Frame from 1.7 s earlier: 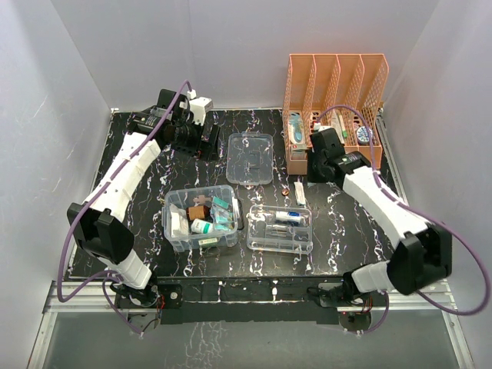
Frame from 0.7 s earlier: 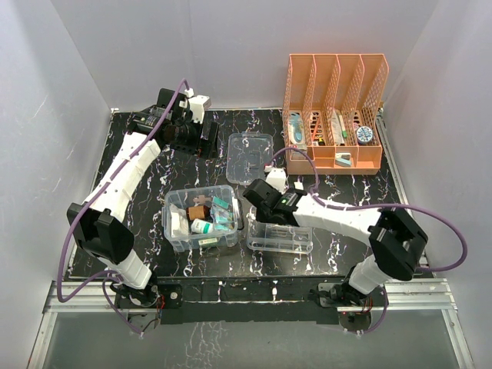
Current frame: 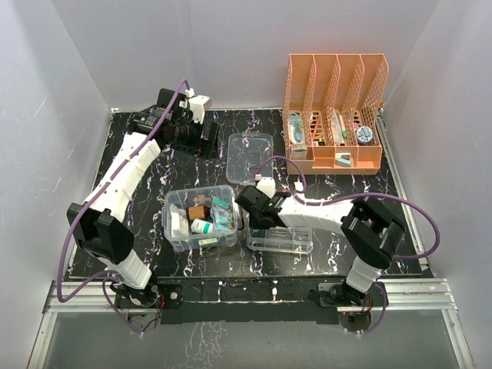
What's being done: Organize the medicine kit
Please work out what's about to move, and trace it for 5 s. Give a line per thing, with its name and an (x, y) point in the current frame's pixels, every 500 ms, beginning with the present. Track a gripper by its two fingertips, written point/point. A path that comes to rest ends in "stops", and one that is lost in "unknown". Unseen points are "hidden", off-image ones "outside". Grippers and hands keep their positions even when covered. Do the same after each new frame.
white sachet: (300, 193) (300, 193) (300, 193) (300, 193) (300, 193) (300, 193) (301, 194) hidden hidden hidden (259, 223)
robot's left gripper: (194, 149)/(218, 156) (194, 149)/(218, 156) (194, 149)/(218, 156) (193, 150)/(217, 157) (187, 156)/(212, 162) (187, 156)/(212, 163) (188, 158)/(213, 164) (182, 156)/(208, 161) stops
robot's right gripper: (256, 224)/(257, 224) (254, 227)/(258, 227) (252, 217)/(261, 218) (290, 174)/(308, 176) (290, 192)/(305, 192) (297, 194)/(302, 194) (304, 188)/(306, 188) (270, 210)/(272, 210) (259, 223)/(261, 223) (256, 225)/(264, 225) (251, 200)/(265, 201)

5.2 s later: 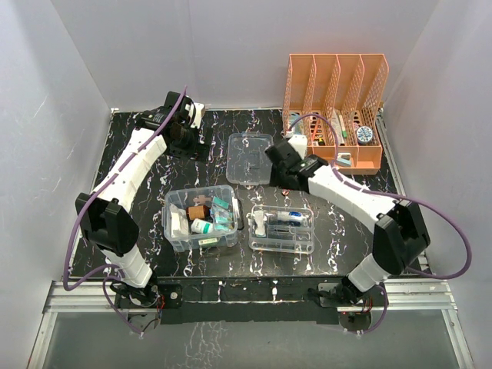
small red round tin: (285, 191) (285, 191) (285, 191) (285, 191) (285, 191) hidden hidden hidden hidden hidden (274, 245)
robot's right gripper: (276, 182)/(291, 184) (282, 189)/(295, 189) (280, 192)/(292, 192) (283, 191)/(288, 191) (286, 192)/(292, 192) (274, 208)/(280, 208) (268, 233)/(275, 233) (267, 240)/(274, 239) (273, 242)/(280, 242) (272, 241)/(283, 241) (270, 227)/(284, 228)

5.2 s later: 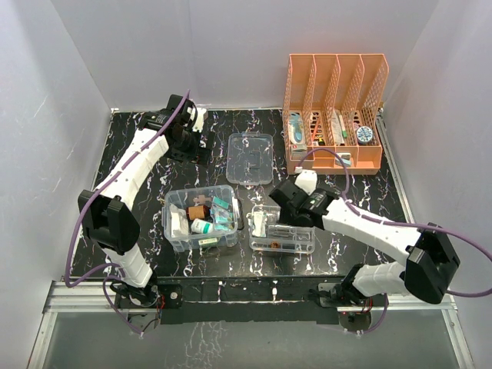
clear divided tray: (281, 229) (281, 229) (283, 224) (284, 219) (285, 212) (280, 191) (257, 175) (220, 181) (201, 197) (196, 206) (198, 207)
small teal packet: (259, 224) (259, 224) (260, 220) (261, 215) (261, 207) (255, 186) (232, 173) (195, 183) (178, 199) (170, 210) (172, 208)
white sachet: (259, 223) (259, 223) (260, 218) (261, 213) (261, 206) (255, 186) (232, 173) (195, 182) (178, 199) (170, 209) (172, 207)
small red round tin: (274, 245) (274, 245) (275, 241) (276, 236) (277, 229) (273, 210) (251, 194) (217, 200) (200, 214) (193, 224) (193, 224)
white and blue tube: hidden (290, 217) (291, 212) (292, 207) (293, 199) (288, 178) (264, 164) (228, 167) hidden hidden hidden
robot's left gripper: (183, 160)/(209, 166) (182, 162)/(208, 168) (183, 162)/(209, 168) (183, 162)/(209, 168) (183, 164)/(208, 169) (177, 163)/(203, 169) (143, 161)/(170, 163) (130, 166)/(157, 166) stops
robot's right gripper: (287, 217)/(300, 219) (295, 226)/(305, 227) (295, 235)/(304, 235) (296, 236)/(297, 236) (298, 216)/(300, 217) (296, 197)/(298, 197) (273, 180)/(275, 180) (234, 185)/(235, 184) (219, 195)/(220, 195) (211, 205)/(213, 205) (214, 207)/(216, 206)

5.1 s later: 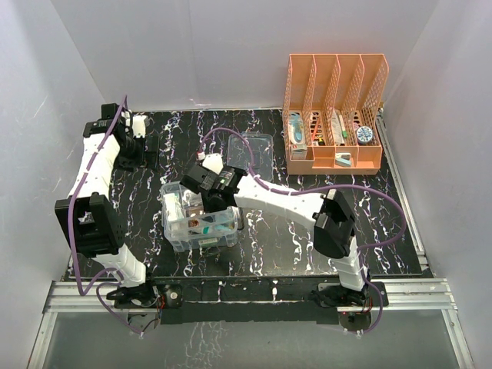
clear medicine box: (201, 218) (201, 218) (202, 218) (202, 218) (205, 222) (208, 225) stops
clear divided tray: (198, 207) (200, 211) (201, 211) (201, 211) (204, 215) (208, 220) stops
small teal packet: (173, 208) (175, 211) (176, 210) (178, 210) (180, 214) (183, 219) stops
white sachet: (173, 207) (175, 211) (176, 210) (178, 209) (180, 213) (183, 219) stops
small red round tin: (193, 224) (193, 229) (193, 228) (194, 228) (197, 232) (200, 237) stops
robot's left gripper: (133, 170)/(159, 170) (135, 171)/(161, 172) (137, 173)/(162, 175) (139, 175)/(164, 177) (140, 176)/(164, 178) (141, 177)/(165, 179) (141, 178)/(165, 179) (142, 159)/(166, 161) (194, 141)/(216, 147) (215, 150)/(237, 158) (227, 157)/(228, 158)
robot's right gripper: (214, 207)/(216, 207) (215, 214)/(217, 214) (216, 215)/(218, 215) (217, 216)/(219, 216) (219, 218)/(221, 218) (224, 226)/(226, 226) (223, 226)/(232, 225) (216, 200)/(230, 199) (269, 181)/(291, 183) (286, 190)/(307, 194) (291, 190)/(311, 194)

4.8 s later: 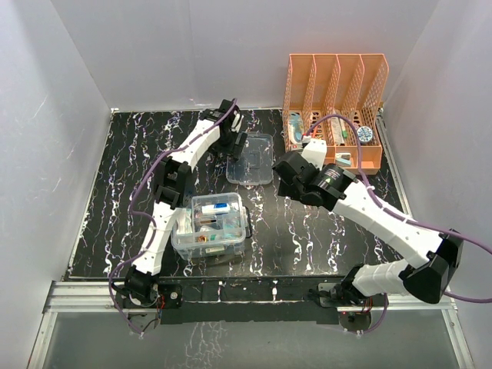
clear box lid: (250, 158) (248, 164) (245, 157) (241, 147) (237, 140) (231, 135) stops
robot's left gripper: (218, 157)/(236, 162) (230, 159)/(230, 159) (230, 148)/(230, 149) (224, 131)/(225, 131) (216, 131)/(217, 131) (213, 130)/(214, 130) (214, 133)/(214, 133) (215, 134)/(215, 134) (215, 134)/(215, 134) (215, 135)/(216, 135) (201, 129)/(214, 125)
robot's right gripper: (287, 188)/(308, 191) (292, 194)/(312, 198) (289, 199)/(310, 203) (285, 197)/(305, 202) (275, 173)/(291, 178) (253, 165)/(265, 167) (246, 151)/(250, 151) (244, 146)/(244, 146) (237, 144)/(237, 145) (231, 142)/(231, 142) (233, 144)/(233, 144)

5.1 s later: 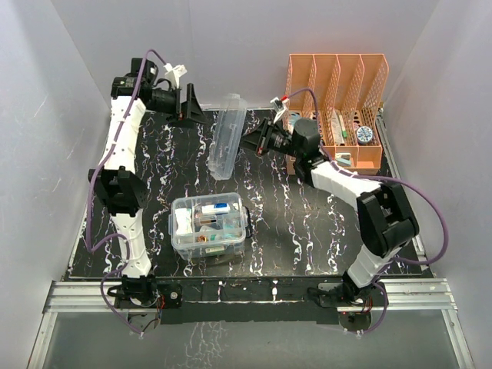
clear box lid: (228, 137) (225, 124) (230, 170) (219, 195) (212, 212) (209, 217) (209, 218) stops
robot's left gripper: (194, 126)/(208, 122) (146, 121)/(166, 119) (98, 146)/(118, 140) (103, 146)/(123, 142) (105, 149)/(124, 144) (106, 151)/(124, 146) (108, 153)/(125, 146) (109, 153)/(125, 146) (111, 154)/(126, 148) (114, 162)/(130, 156) (153, 174)/(165, 175)
robot's right gripper: (233, 141)/(234, 141) (227, 131)/(229, 130) (244, 162)/(246, 160) (228, 183)/(229, 181) (220, 195)/(220, 193) (209, 211)/(209, 209) (206, 216)/(206, 213) (207, 216)/(207, 214) (207, 221)/(207, 217) (210, 223)/(213, 206) (219, 204)/(223, 194)

